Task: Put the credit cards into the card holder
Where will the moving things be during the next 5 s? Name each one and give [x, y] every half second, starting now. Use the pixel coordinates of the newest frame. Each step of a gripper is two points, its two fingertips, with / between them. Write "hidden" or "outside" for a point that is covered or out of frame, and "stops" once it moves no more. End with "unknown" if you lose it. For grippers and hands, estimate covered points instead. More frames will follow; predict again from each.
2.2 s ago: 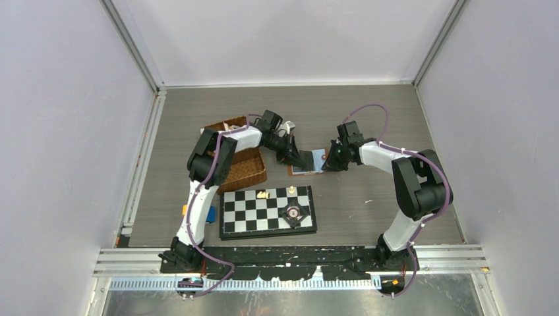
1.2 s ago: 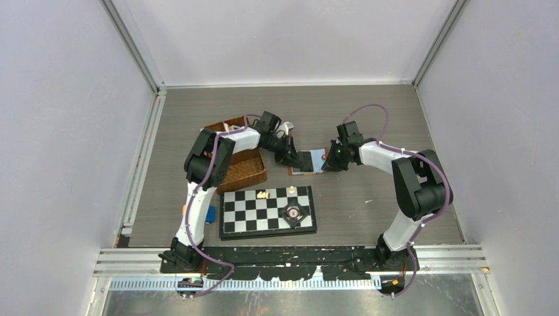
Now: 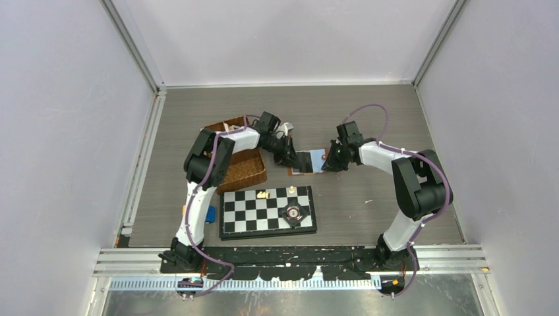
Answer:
robot's left gripper: [301, 167]/[301, 167] [302, 166]/[302, 166] [304, 166]/[305, 166] [308, 166]/[308, 165] [309, 166]/[309, 166] [309, 166]/[310, 166] [309, 165]/[311, 164] [302, 162]/[310, 160] [299, 160]/[308, 158] [303, 161]/[311, 159] [309, 160]/[317, 159]
robot's right gripper: [325, 169]/[325, 169] [325, 169]/[325, 169] [325, 169]/[325, 169] [325, 168]/[328, 169] [331, 161]/[337, 164] [328, 166]/[330, 167] stops

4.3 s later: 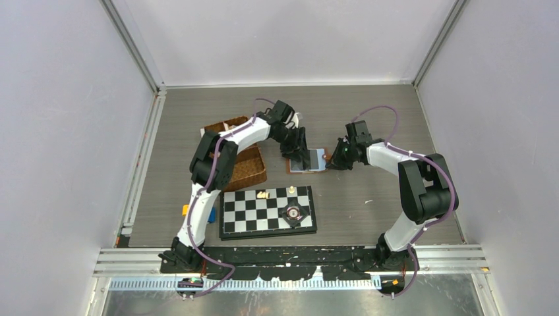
robot's left gripper: [301, 161]/[309, 159] [308, 161]/[316, 159] [310, 162]/[319, 160] [312, 163]/[322, 162] [302, 164]/[315, 164] [295, 167]/[303, 166] [295, 166]/[300, 166] [295, 166]/[298, 166] stops
robot's right gripper: [328, 166]/[328, 166] [328, 166]/[328, 166] [329, 167]/[329, 167] [330, 167]/[330, 167] [331, 163]/[331, 163] [325, 163]/[325, 163] [326, 163]/[326, 163] [319, 159]/[319, 159] [313, 161]/[313, 161] [316, 160]/[316, 160] [323, 160]/[323, 160]

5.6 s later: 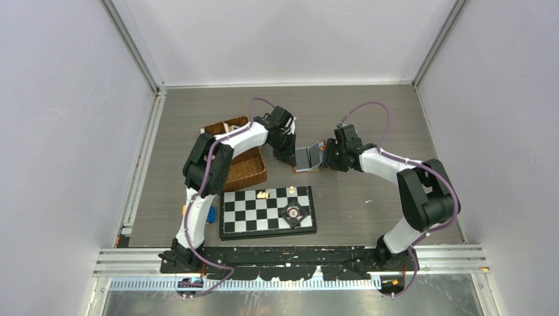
robot's left gripper: [294, 164]/[295, 164] [294, 164]/[295, 164] [292, 162]/[294, 162] [283, 150]/[288, 150] [271, 143]/[284, 143] [242, 142]/[258, 141] [211, 139]/[226, 135] [195, 136]/[215, 134] [189, 139]/[207, 135] [187, 139]/[205, 135] [188, 137]/[202, 135]
robot's right gripper: [321, 165]/[331, 167] [319, 163]/[332, 165] [313, 163]/[326, 165] [313, 162]/[326, 164] [320, 158]/[334, 160] [322, 155]/[334, 158] [318, 149]/[330, 151] stops

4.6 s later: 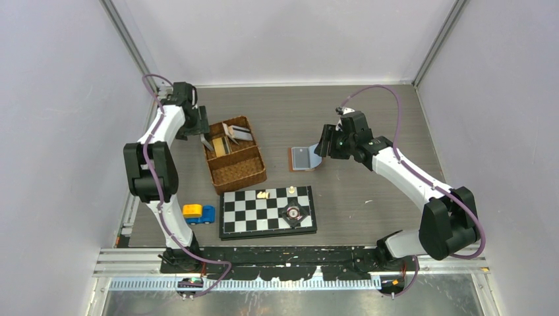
black credit card: [208, 141] [209, 137] [210, 135] [209, 136] [204, 141] [204, 141] [203, 143] [203, 145] [202, 146] [203, 143] [234, 133]
robot's left gripper: [187, 139]/[205, 135] [189, 136]/[201, 134] [194, 136]/[199, 135] [196, 137]/[200, 136] [198, 139]/[202, 138] [198, 139]/[202, 138] [196, 141]/[201, 140] [195, 142]/[199, 140] [197, 142]/[198, 142] [199, 136]/[199, 136] [226, 127]/[226, 126]
robot's right gripper: [316, 152]/[328, 153] [316, 152]/[328, 153] [316, 152]/[329, 154] [316, 152]/[329, 154] [316, 152]/[329, 154] [316, 152]/[329, 154] [316, 153]/[329, 154] [316, 153]/[329, 154] [316, 153]/[329, 154] [319, 151]/[332, 153] [314, 137]/[327, 138]

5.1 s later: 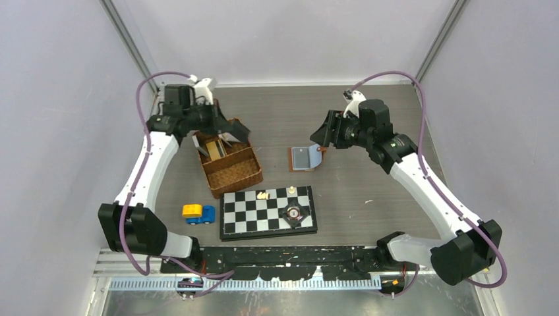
black credit card: [238, 132] [281, 157] [295, 151] [309, 145] [317, 141] [315, 149] [314, 153] stops
robot's left gripper: [232, 127]/[232, 127] [274, 150]/[274, 151] [277, 154]/[277, 154] [273, 139]/[284, 140] [283, 151]/[296, 150] [281, 156]/[294, 155] [282, 158]/[293, 157] [284, 157]/[292, 156] [286, 155]/[293, 155] [282, 158]/[290, 157] [284, 155]/[294, 153]
robot's right gripper: [311, 138]/[324, 138] [288, 157]/[297, 155] [289, 160]/[289, 160] [312, 140]/[312, 140] [320, 140]/[320, 140] [316, 149]/[316, 149] [317, 152]/[317, 152] stops

